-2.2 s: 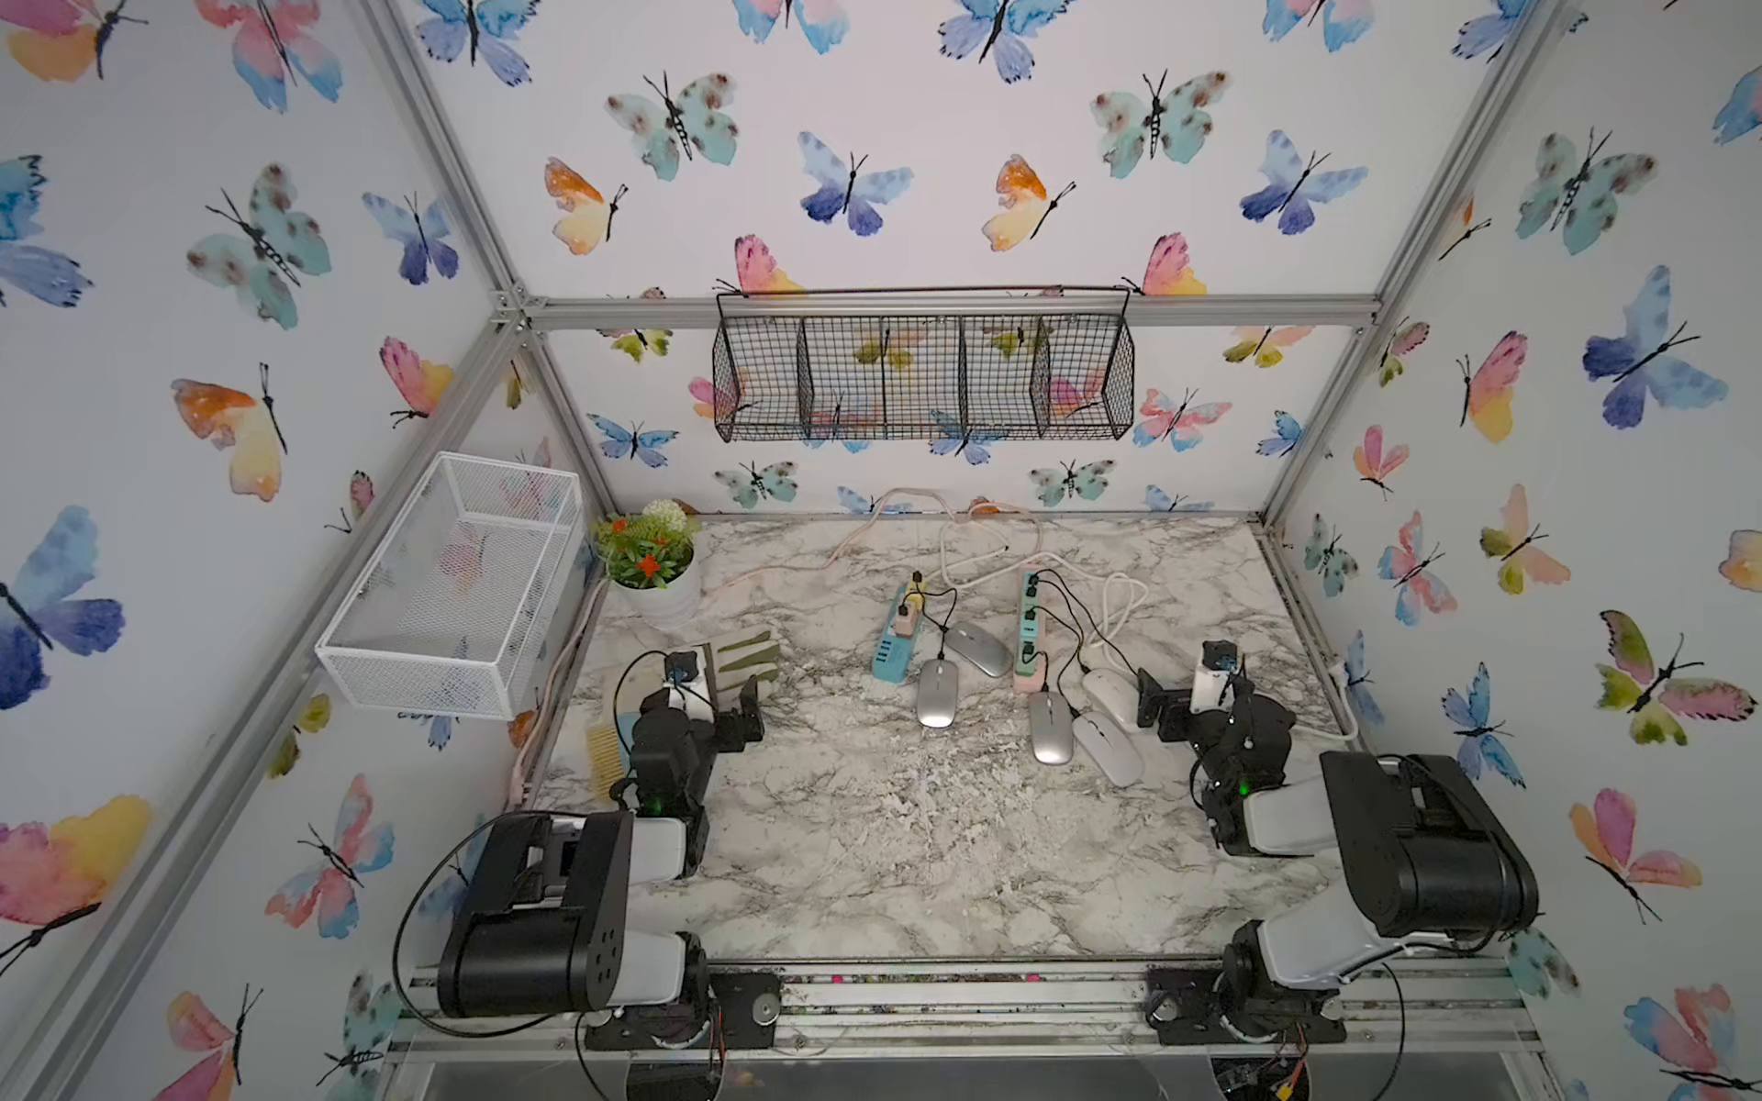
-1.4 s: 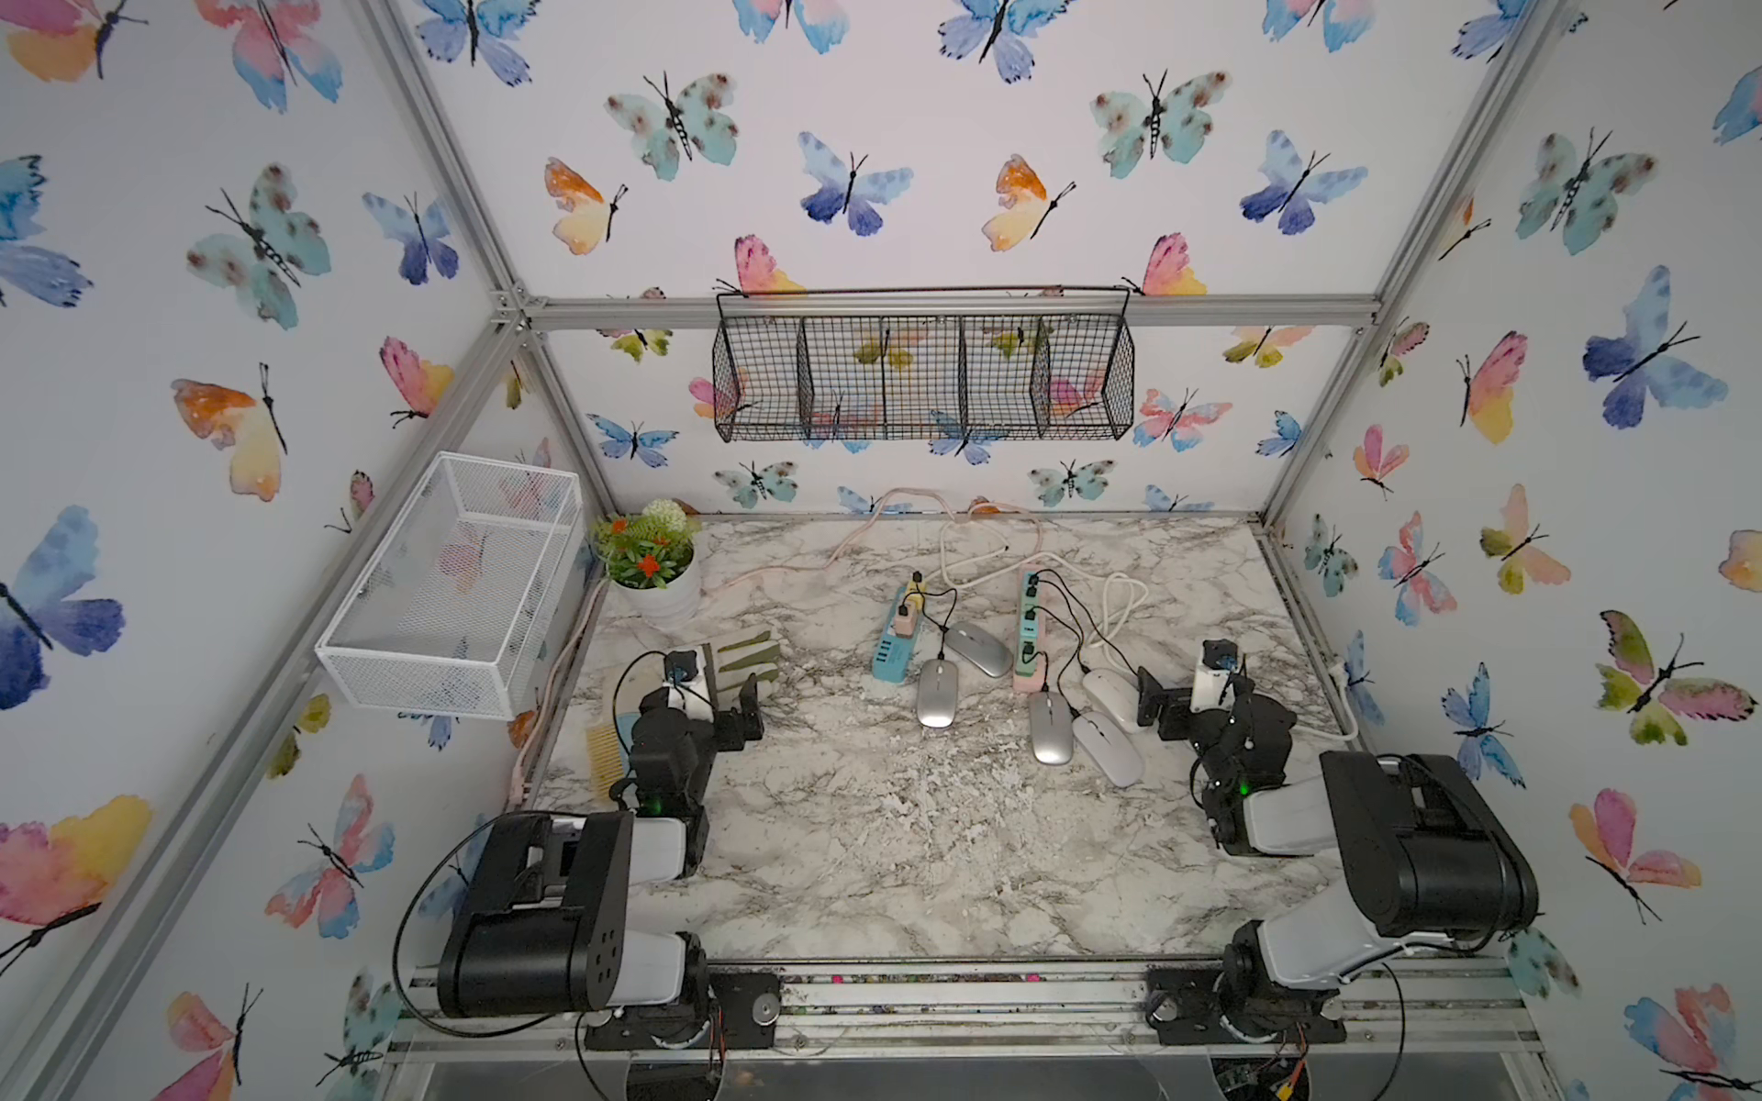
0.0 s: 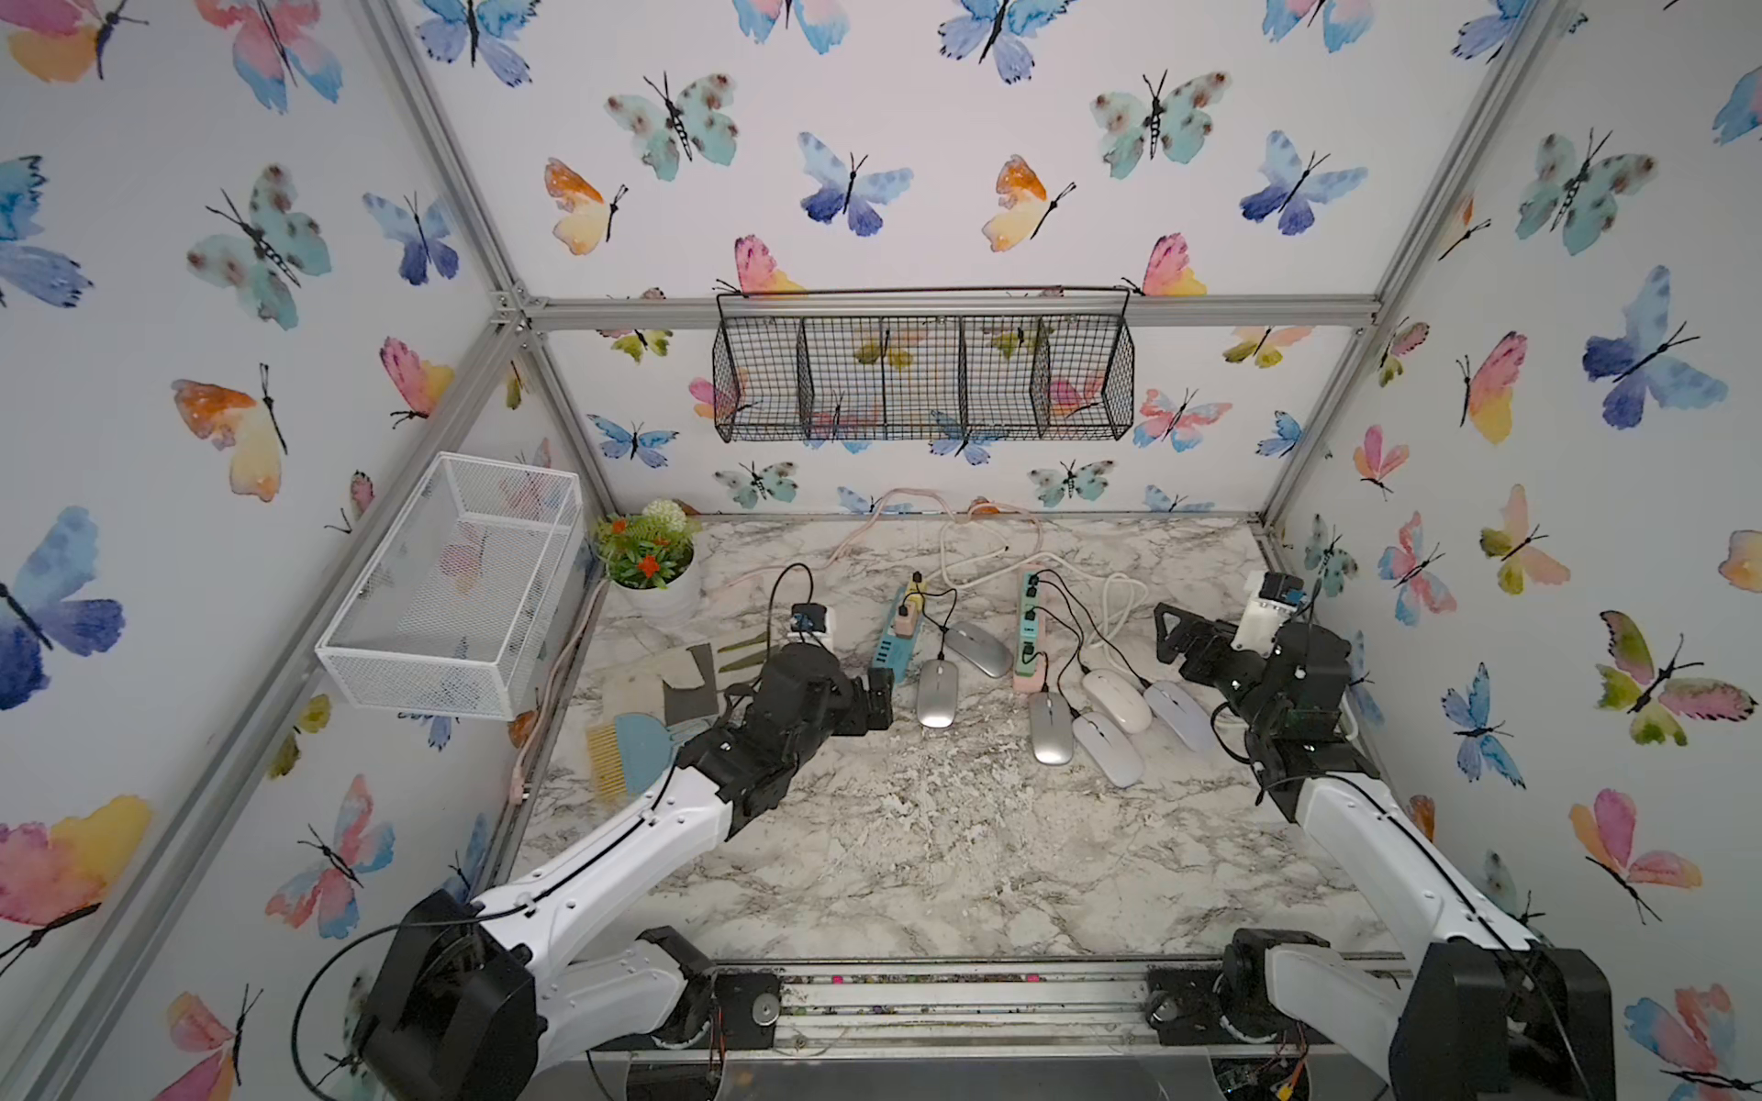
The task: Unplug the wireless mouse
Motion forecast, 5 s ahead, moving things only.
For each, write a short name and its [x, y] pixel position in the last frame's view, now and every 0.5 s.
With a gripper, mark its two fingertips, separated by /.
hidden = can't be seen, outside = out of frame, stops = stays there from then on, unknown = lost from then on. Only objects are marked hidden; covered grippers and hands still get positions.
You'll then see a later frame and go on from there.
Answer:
silver wireless mouse: [936, 691] [936, 691] [936, 691] [936, 691] [936, 691] [936, 691] [932, 705] [920, 708] [911, 714] stops
robot's left gripper: [817, 676]/[888, 674] [831, 707]/[900, 705] [844, 715]/[909, 708] [906, 696]/[966, 699] [914, 687]/[968, 695] [923, 686]/[961, 692] [924, 693]/[961, 701] [914, 719]/[949, 732] [901, 725]/[936, 737] stops
robot's right gripper: [1162, 607]/[1214, 623] [1106, 672]/[1154, 679] [997, 707]/[1046, 707] [1038, 664]/[1084, 674] [1052, 685]/[1100, 692] [1056, 688]/[1105, 692] [1056, 684]/[1098, 688] [996, 692]/[1027, 700] [938, 677]/[958, 687] [924, 682]/[932, 686] [927, 682]/[928, 683]

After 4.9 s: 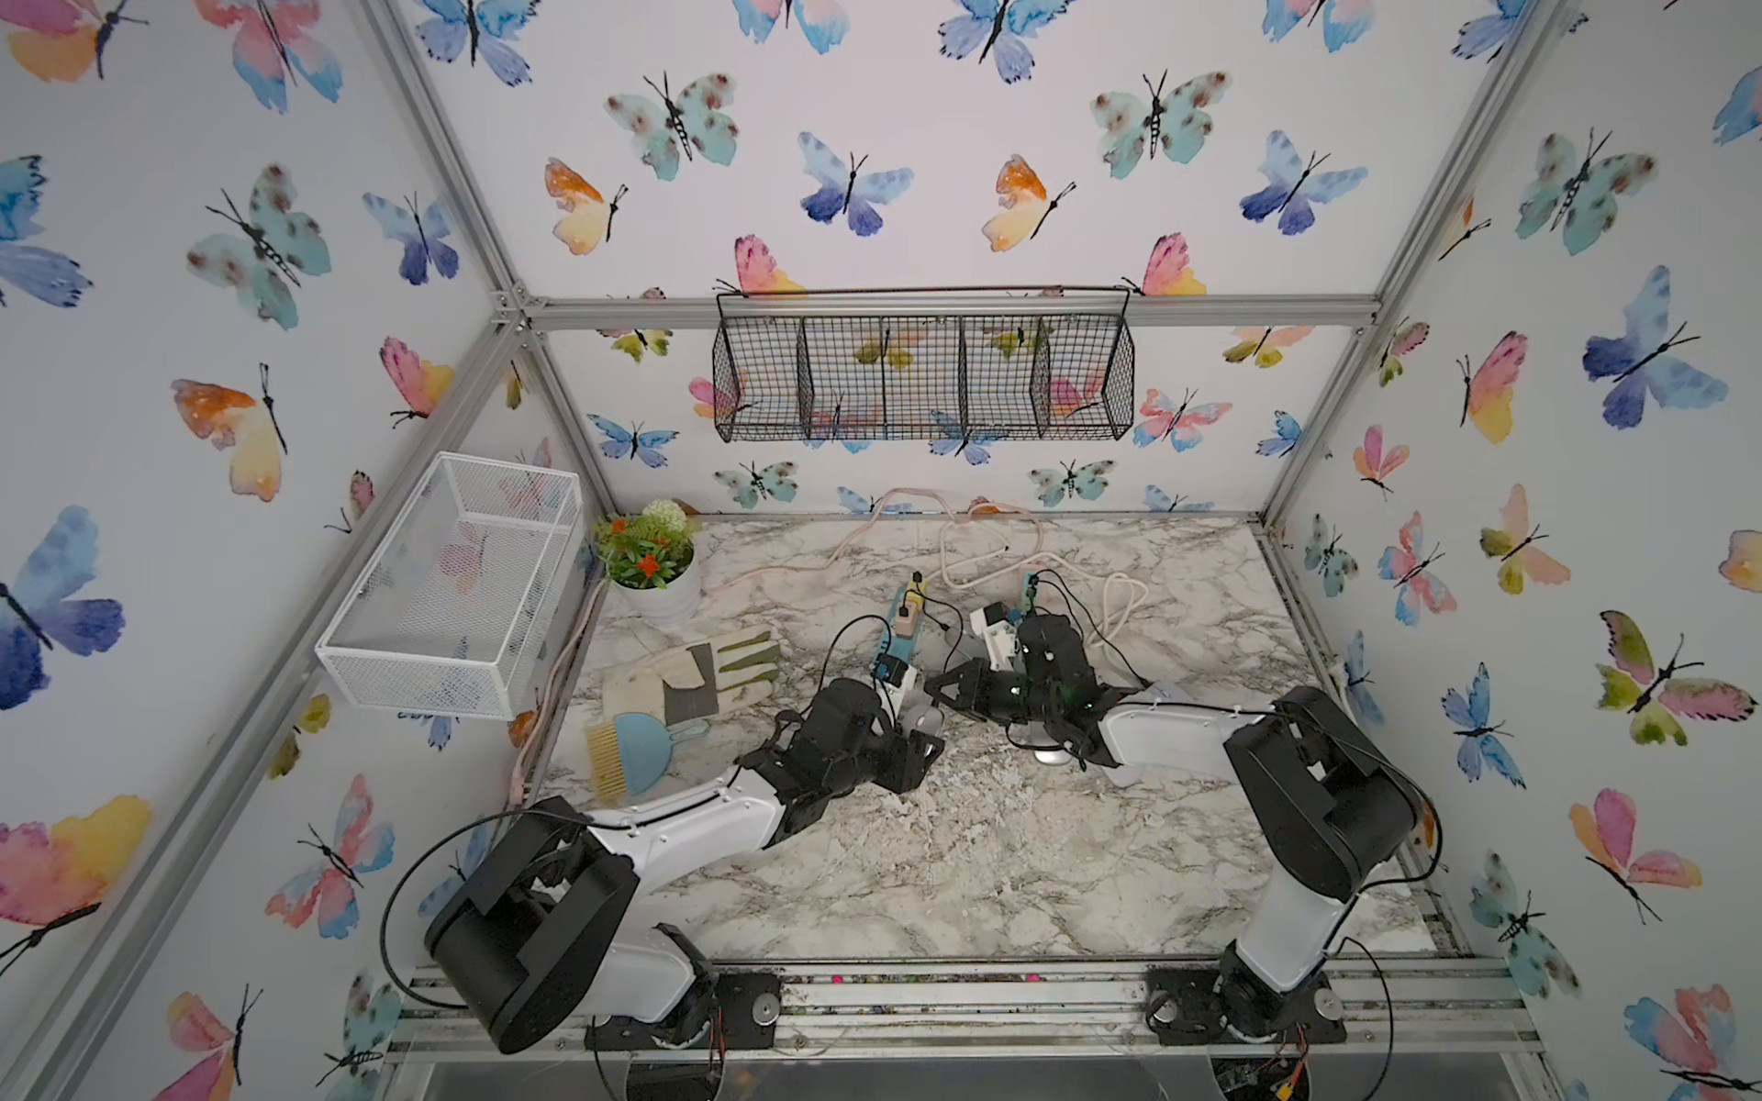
silver wireless mouse: [911, 718] [906, 721] hidden [800, 788] [783, 790] stops
black USB cable: [944, 614] [941, 611] [953, 601] [953, 620] [953, 636] [954, 638] [955, 644] stops
robot's left gripper: [907, 733]/[941, 747] [895, 740]/[930, 752] [878, 781]/[914, 794] [774, 788]/[813, 780] [763, 789]/[802, 777] [732, 810]/[801, 785] [789, 678]/[856, 672] [875, 628]/[925, 640] [899, 611]/[934, 621] [904, 615]/[920, 619] [898, 636]/[914, 638]
robot's right gripper: [927, 685]/[928, 685] [914, 684]/[915, 684] [933, 644]/[935, 645] [938, 684]/[940, 684] [945, 696]/[947, 696] [946, 697]/[948, 697] [956, 692]/[973, 689] [1000, 684]/[1019, 679] [1017, 687]/[1036, 683] [1016, 688]/[1035, 684] [995, 693]/[1014, 693]

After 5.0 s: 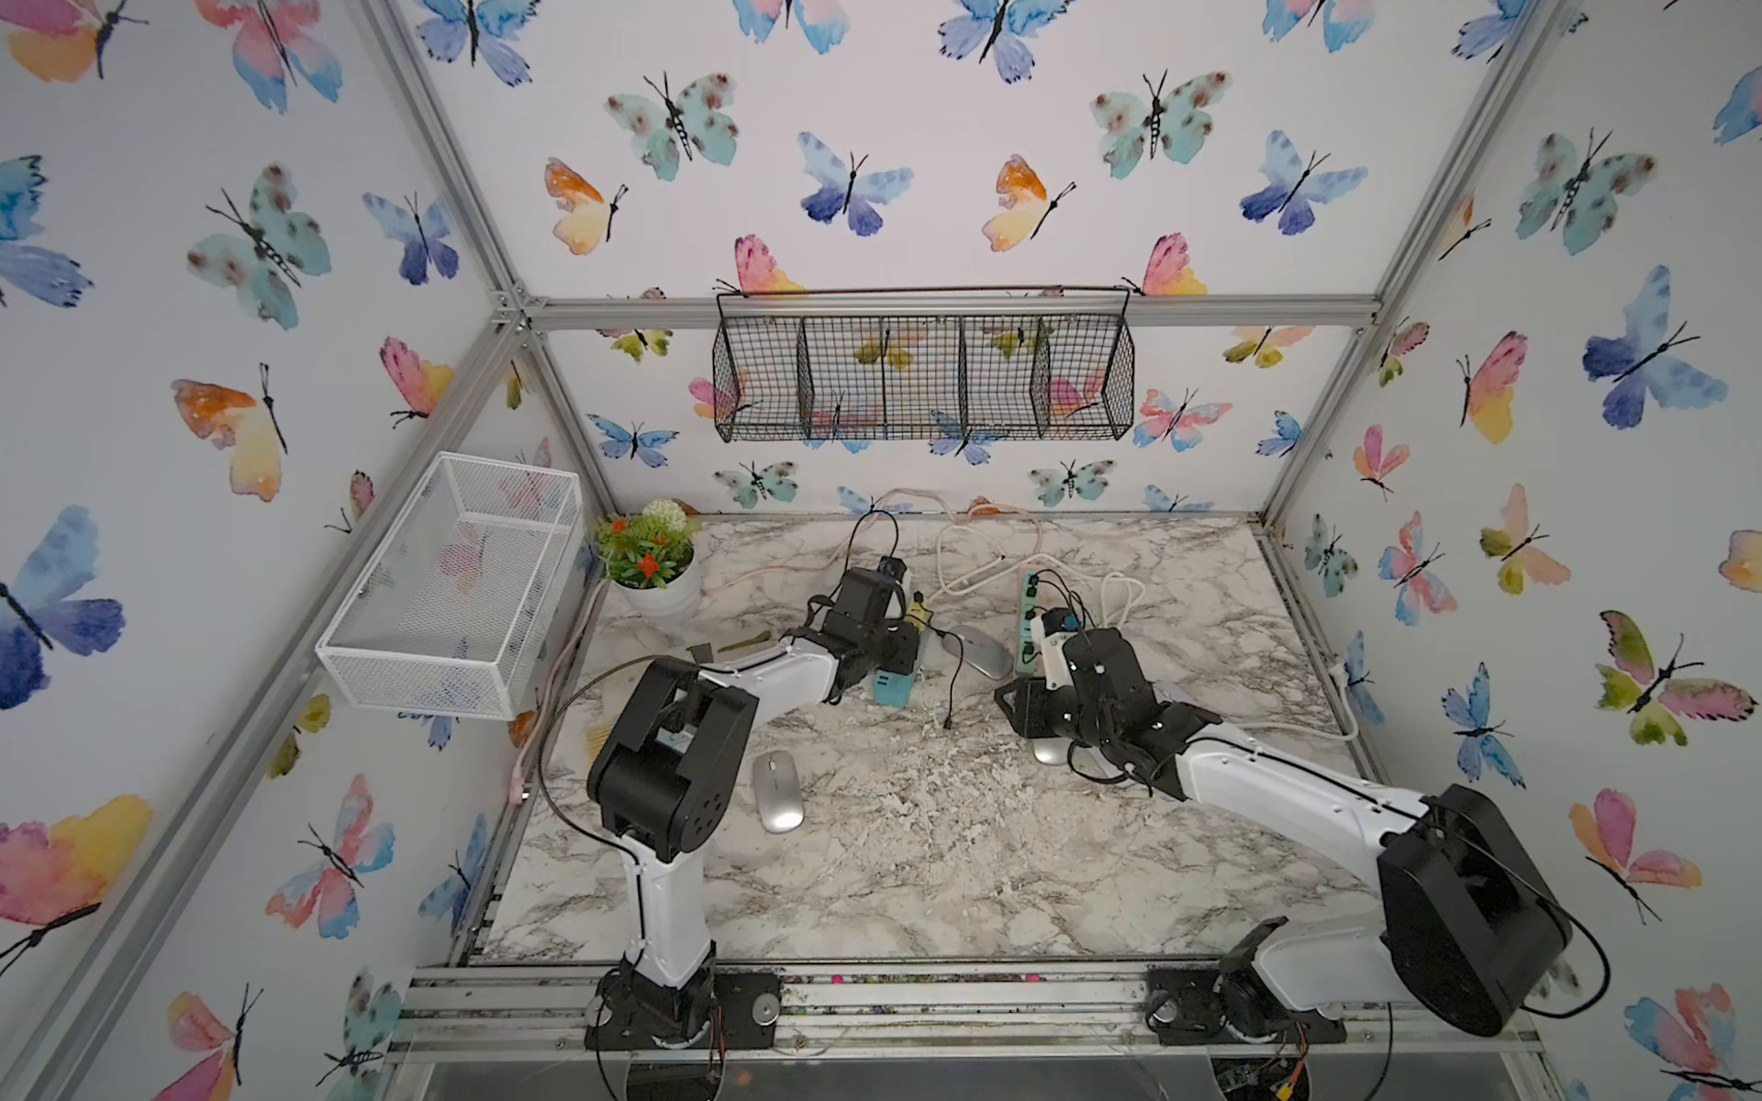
pink USB charger: hidden [898, 650] [898, 642] [898, 634] [906, 639] [917, 674] stops
black USB cable: [953, 655] [933, 666] [926, 673] [920, 680] [914, 705] [908, 743] [906, 746] [900, 743] [898, 721] [890, 734] [875, 727]
robot's left gripper: [898, 636]/[914, 638] [886, 645]/[900, 645] [903, 634]/[918, 636] [890, 630]/[906, 634] [894, 648]/[909, 655] [907, 677]/[920, 683] [909, 678]/[921, 683] [907, 677]/[922, 683] [881, 661]/[909, 672] stops
robot's right gripper: [995, 693]/[1014, 693] [923, 699]/[940, 701] [942, 689]/[960, 693] [984, 677]/[1019, 670] [976, 664]/[1032, 630] [935, 691]/[973, 640] [905, 699]/[929, 662] stops

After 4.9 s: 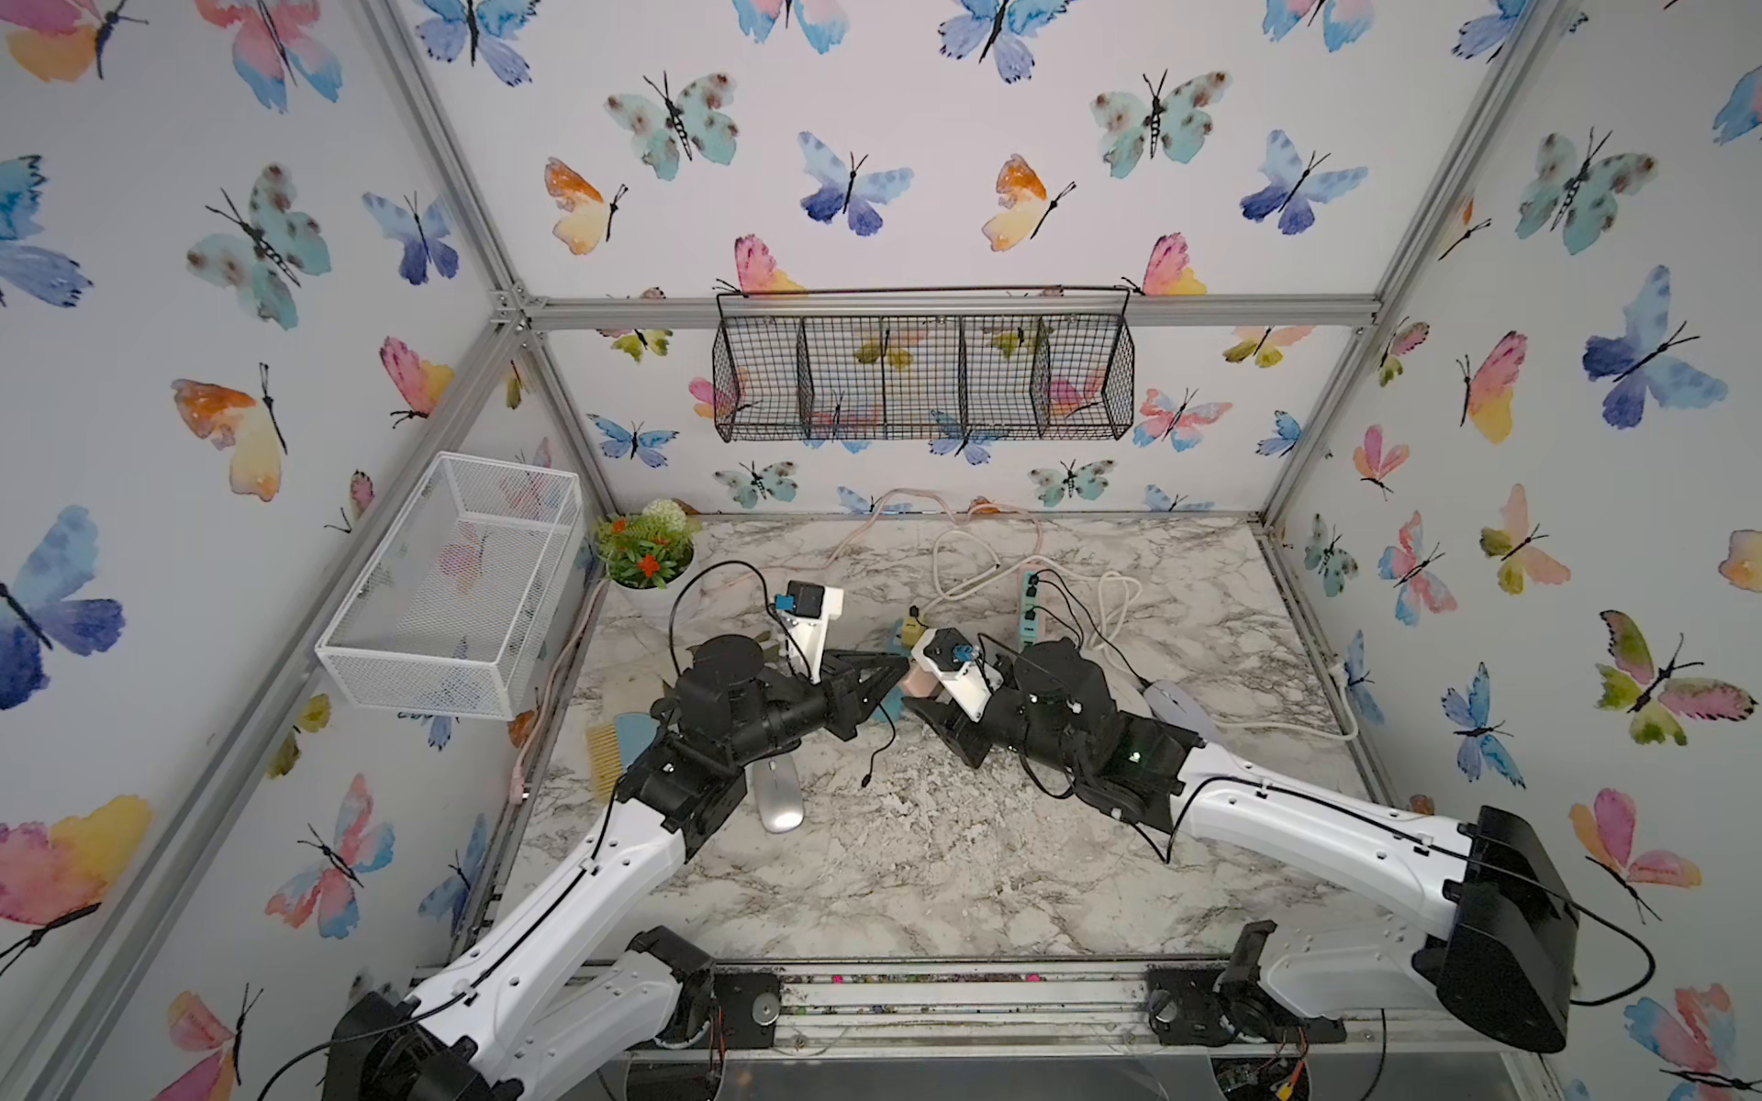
pink USB charger: [920, 680] [925, 716] hidden hidden [783, 708] [782, 705] [782, 705] hidden hidden hidden hidden
black USB cable: [884, 732] [840, 707] [773, 738] [730, 754] [727, 748] [733, 744] [775, 735] [829, 726] [846, 722] [878, 712] [893, 710]
robot's left gripper: [899, 660]/[904, 662] [850, 633]/[856, 634] [731, 660]/[739, 657] [682, 683]/[690, 679] [682, 686]/[690, 682] [686, 687]/[694, 683] [741, 665]/[749, 663] [853, 659]/[860, 661] [850, 655]/[857, 656] [821, 653]/[860, 655] [728, 674]/[792, 651]
robot's right gripper: [908, 699]/[929, 669] [920, 736]/[940, 709] [843, 725]/[865, 708] [785, 721]/[809, 711] [765, 709]/[791, 701] [790, 709]/[825, 695] [829, 706]/[856, 672] [832, 729]/[849, 693] [848, 723]/[857, 704] [868, 691]/[868, 690] [896, 669]/[897, 669]

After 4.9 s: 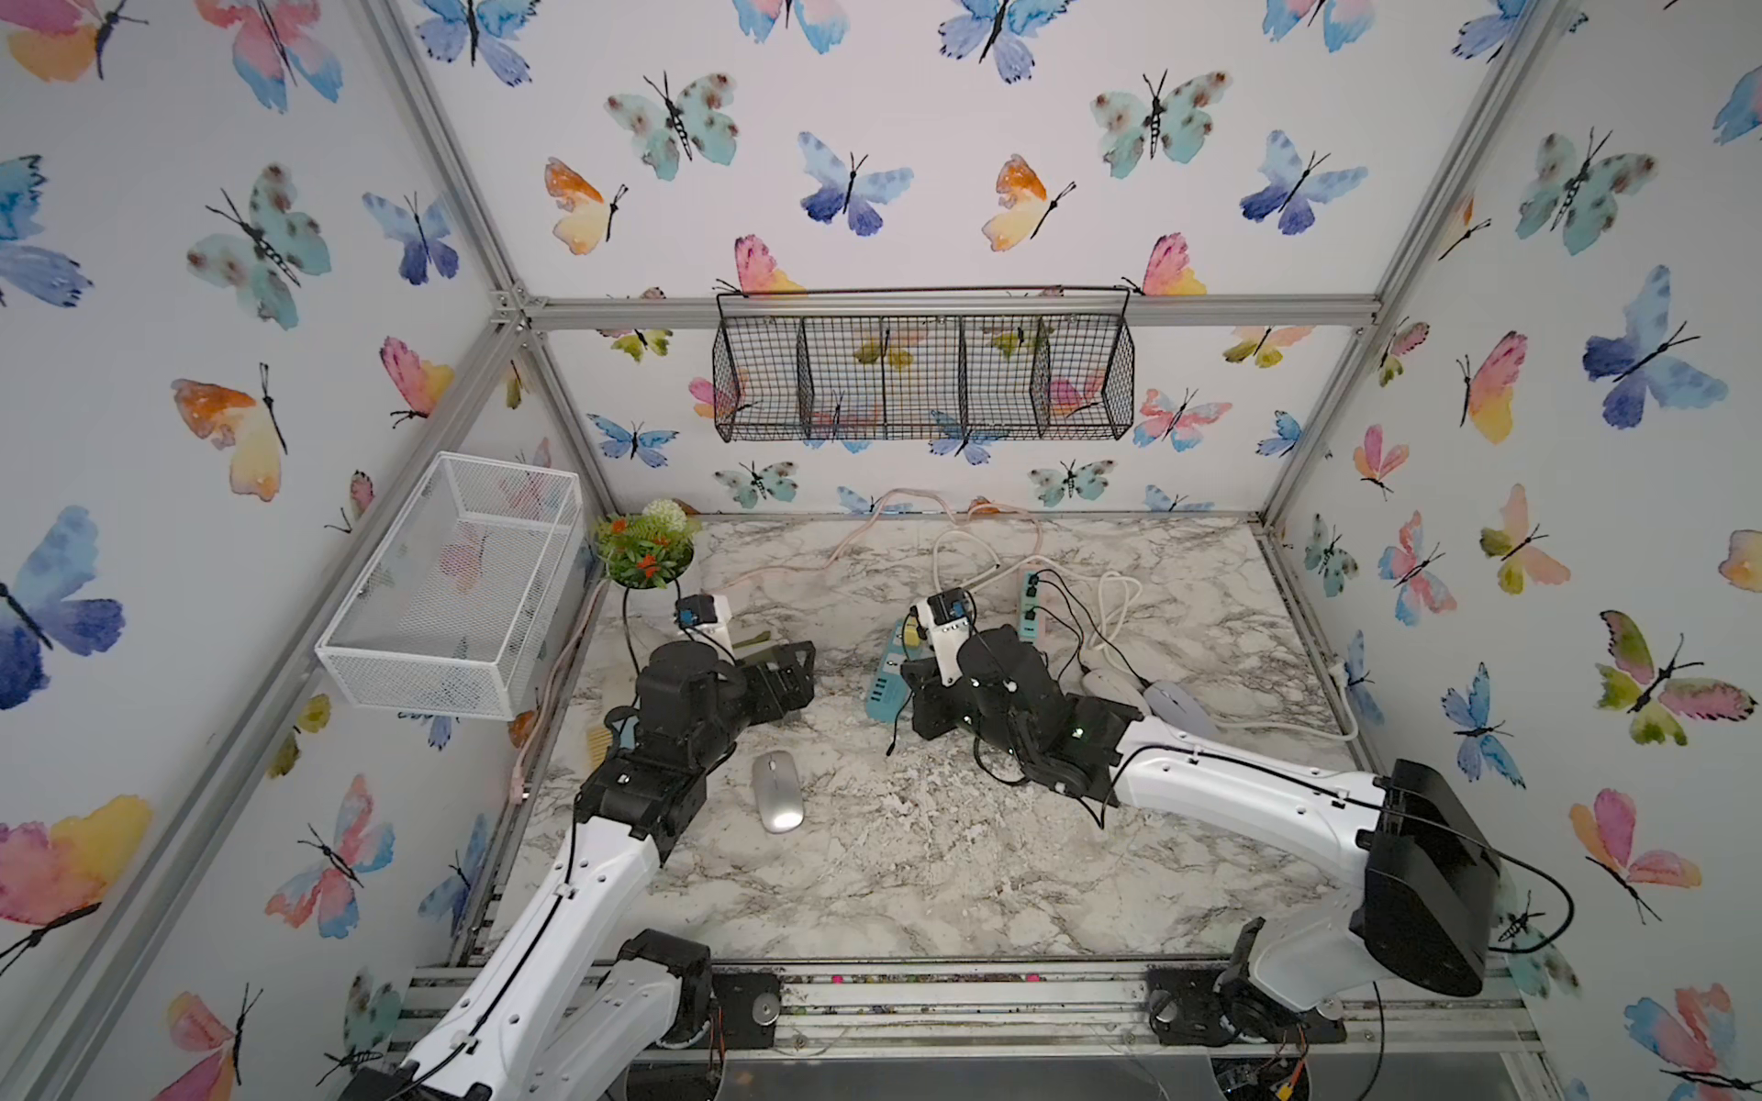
black USB cable: [903, 705] [853, 730] [823, 748] stops
robot's left gripper: [744, 665]/[809, 648] [694, 694]/[756, 662] [691, 704]/[752, 671] [702, 707]/[762, 675] [711, 708]/[771, 679] [794, 702]/[851, 697] [856, 702]/[907, 699] [789, 687]/[830, 667] [766, 703]/[806, 681] stops
robot's right gripper: [904, 667]/[905, 667] [849, 703]/[850, 703] [821, 732]/[823, 732] [842, 742]/[843, 741] [819, 737]/[849, 726] [919, 701]/[957, 686] [954, 685]/[995, 668] [939, 679]/[977, 649] [947, 659]/[982, 629] [949, 664]/[976, 639] [954, 693]/[979, 669]

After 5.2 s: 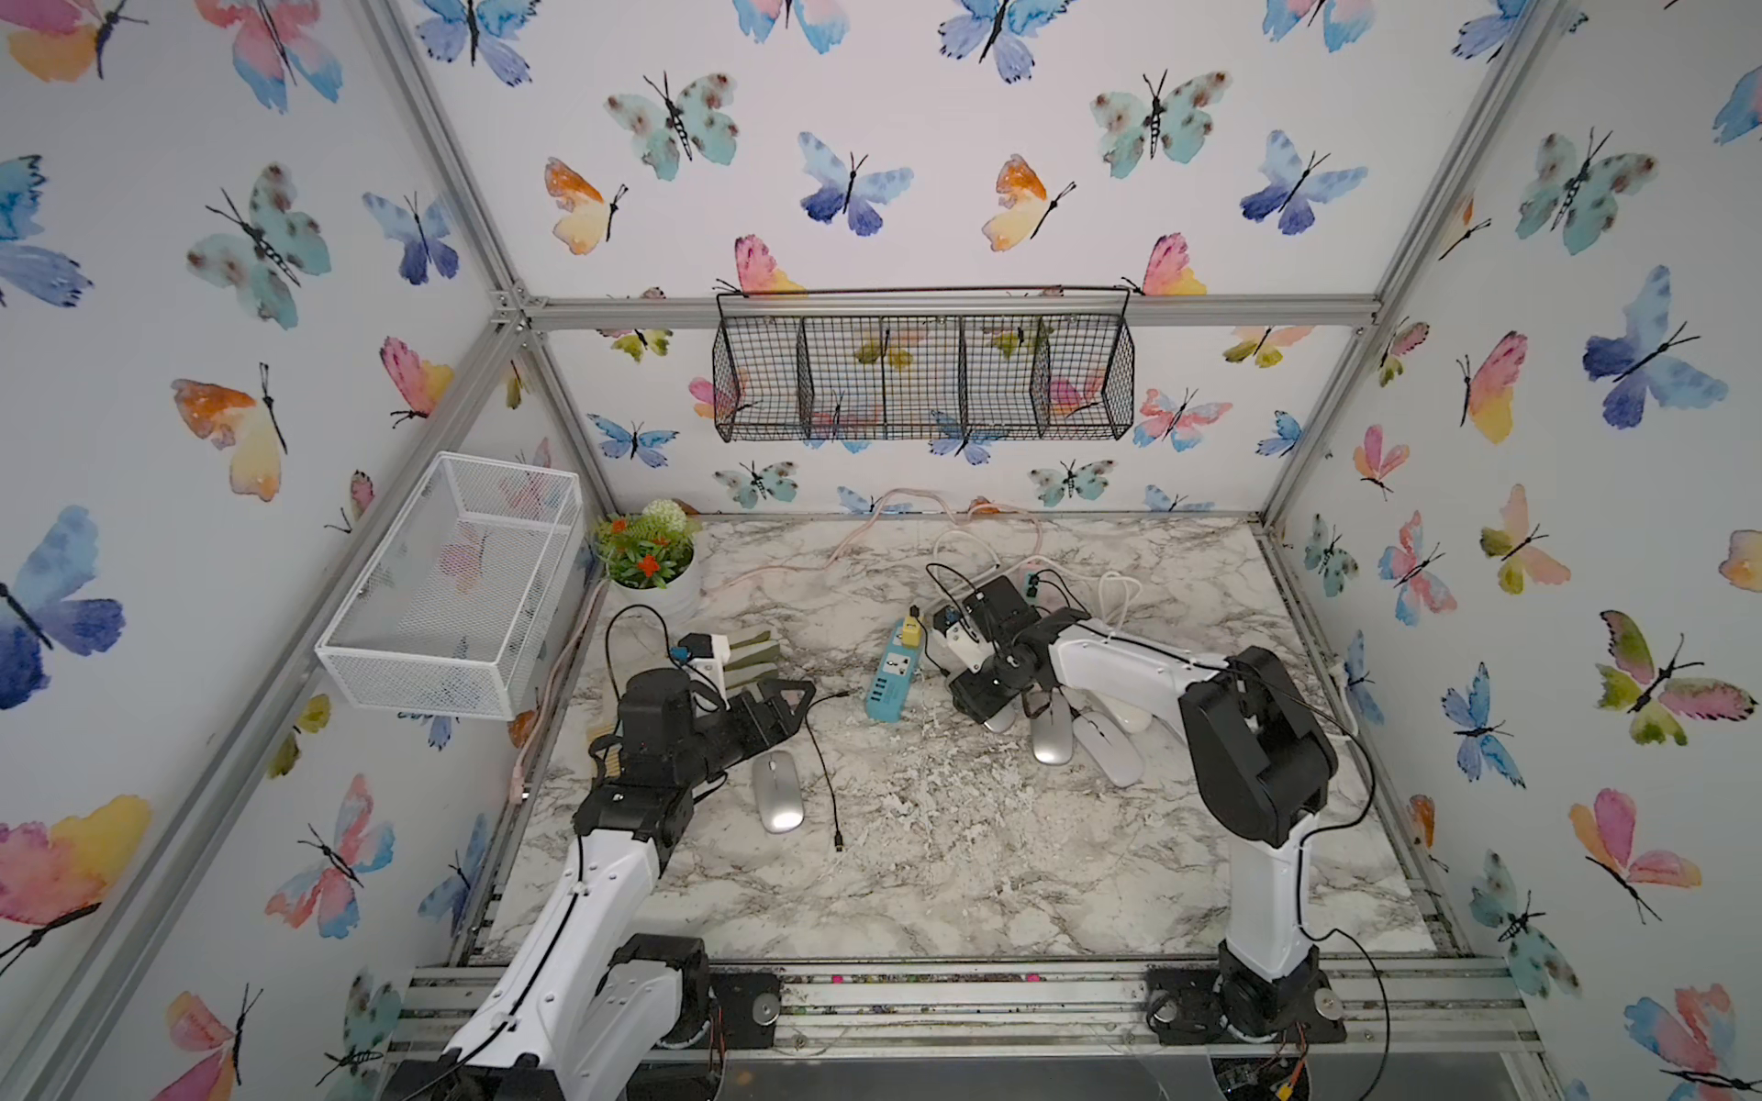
silver wireless mouse: [988, 699] [955, 663] [954, 666] [953, 669] [953, 669] [950, 681] [939, 726] [927, 772] [900, 797] [884, 793] [876, 795]
robot's left gripper: [776, 708]/[815, 688] [843, 705]/[879, 695] [884, 672]/[917, 659] [905, 661]/[928, 649] [916, 656]/[929, 647] [923, 656]/[928, 653] [928, 632]/[931, 630] [925, 640]/[928, 639] [901, 657]/[903, 656] stops
robot's right gripper: [956, 700]/[982, 678] [940, 696]/[966, 674] [936, 696]/[962, 674] [936, 696]/[961, 675] [935, 699]/[959, 677] [933, 700]/[958, 679] [962, 744]/[987, 725] [914, 769]/[945, 764] [868, 776]/[900, 775] [863, 776]/[896, 778] [881, 772]/[924, 774]

